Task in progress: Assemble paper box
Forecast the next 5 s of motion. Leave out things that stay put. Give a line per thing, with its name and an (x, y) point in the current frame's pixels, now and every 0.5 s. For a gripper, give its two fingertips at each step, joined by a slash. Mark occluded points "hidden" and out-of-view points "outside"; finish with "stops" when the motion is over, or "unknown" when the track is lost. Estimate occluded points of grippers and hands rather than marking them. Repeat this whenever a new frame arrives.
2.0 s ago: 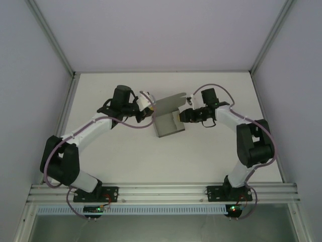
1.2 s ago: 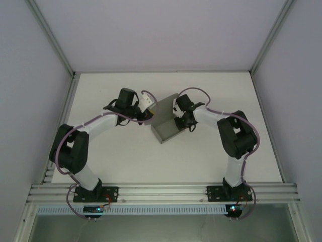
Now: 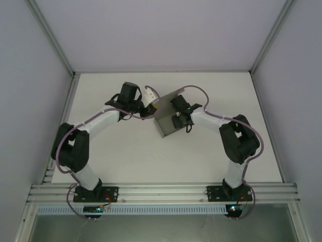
grey paper box: (169, 114) (170, 116) (170, 120) (170, 121) (170, 119) (169, 119) stops
robot's right gripper: (176, 122)/(184, 119) (177, 121)/(191, 117) (192, 113)/(203, 113) (187, 125)/(194, 126) (182, 124)/(186, 124) (182, 123)/(184, 123) (182, 123)/(183, 122) (183, 123)/(186, 122) (185, 123)/(185, 123) (182, 122)/(183, 122) (182, 121)/(188, 120)

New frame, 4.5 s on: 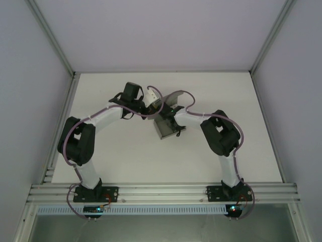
grey paper box: (168, 115) (168, 117) (168, 119) (168, 119) (168, 119) (168, 119) (168, 119) (166, 119) (165, 111) (164, 102) (164, 100)
robot's left gripper: (158, 108)/(158, 108) (160, 108)/(160, 109) (159, 111)/(159, 111) (156, 106)/(158, 110) (150, 100)/(156, 114) (142, 108)/(151, 116) (146, 109)/(150, 112) (149, 108)/(150, 109) (150, 97)/(150, 97) (148, 92)/(148, 92) (149, 90)/(149, 90)
robot's right gripper: (182, 122)/(183, 122) (182, 121)/(188, 120) (177, 117)/(193, 115) (185, 109)/(201, 108) (181, 100)/(196, 93) (178, 105)/(188, 97) (177, 107)/(181, 105) (179, 105)/(179, 105) (179, 103)/(180, 103) (174, 91)/(174, 91) (174, 92)/(174, 92)

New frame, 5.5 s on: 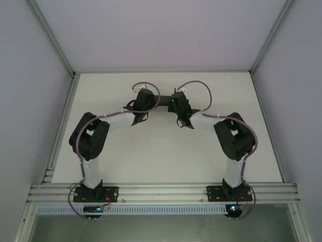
grey paper box: (163, 101) (162, 104) (162, 104) (162, 105) (162, 106) (163, 107) (160, 107) (158, 106) (158, 106) (165, 102) (172, 104)
robot's left gripper: (150, 97)/(150, 97) (144, 108)/(152, 106) (134, 82)/(151, 78) (143, 98)/(153, 95) (147, 100)/(154, 98) (150, 101)/(154, 100) (148, 101)/(149, 101) (146, 101)/(147, 101) (145, 101)/(147, 100) (145, 86)/(156, 94) (158, 96)/(162, 114)
robot's right gripper: (174, 99)/(175, 99) (174, 102)/(174, 102) (174, 103)/(174, 103) (174, 108)/(174, 108) (173, 113)/(175, 112) (175, 109)/(189, 109) (171, 96)/(183, 99) (166, 100)/(174, 106) (163, 98)/(167, 102) (174, 94)/(176, 100) (179, 98)/(181, 105)

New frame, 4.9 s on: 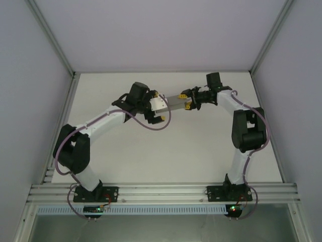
grey paper box: (172, 103) (170, 104) (169, 105) (167, 107) (166, 114) (166, 120) stops
robot's left gripper: (159, 96)/(164, 115) (158, 97)/(161, 110) (159, 100)/(160, 108) (156, 106)/(157, 113) (156, 116)/(158, 122) (157, 118)/(158, 124) stops
robot's right gripper: (179, 97)/(181, 104) (176, 99)/(177, 106) (175, 97)/(177, 106) (195, 82)/(202, 95) (188, 93)/(201, 87) (176, 113)/(181, 104) (180, 110)/(180, 110) (179, 109)/(179, 109) (177, 107)/(177, 107) (177, 109)/(177, 109) (177, 110)/(178, 110)

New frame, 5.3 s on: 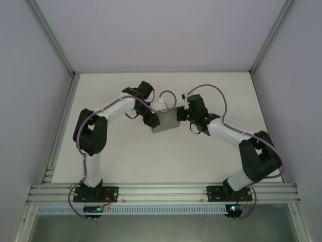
grey paper box: (166, 120) (163, 121) (160, 122) (158, 123) (155, 125) (154, 125) (153, 124) (154, 124) (156, 125) (159, 124) (162, 124)
robot's left gripper: (157, 119)/(159, 124) (156, 118)/(159, 124) (154, 112)/(161, 124) (146, 105)/(157, 117) (133, 113)/(142, 118) (135, 119)/(138, 120) (139, 119)/(139, 119) (140, 119)/(140, 119) (141, 122)/(141, 122) (145, 119)/(145, 119) (147, 118)/(147, 118)
robot's right gripper: (177, 110)/(177, 110) (177, 110)/(177, 110) (175, 111)/(175, 111) (170, 115)/(170, 115) (168, 116)/(168, 116) (168, 117)/(168, 117) (168, 117)/(168, 117) (168, 118)/(168, 118) (168, 119)/(169, 119) (165, 120)/(174, 118) (173, 111)/(186, 110)

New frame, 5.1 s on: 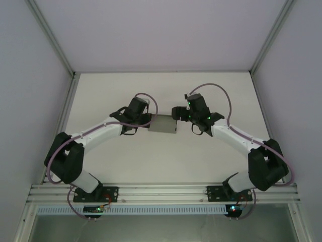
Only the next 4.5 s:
robot's left gripper: (148, 118)/(148, 118) (148, 118)/(149, 118) (140, 121)/(150, 124) (133, 113)/(148, 115) (139, 119)/(148, 117) (147, 120)/(149, 120) (148, 120)/(148, 120) (140, 114)/(150, 113) (123, 100)/(139, 98) (108, 107)/(125, 104)
robot's right gripper: (174, 110)/(187, 110) (174, 112)/(187, 113) (174, 113)/(186, 114) (174, 114)/(185, 115) (173, 114)/(184, 115) (173, 116)/(178, 116) (176, 115)/(176, 115) (169, 114)/(173, 113) (158, 111)/(167, 99) (155, 131)/(152, 113)

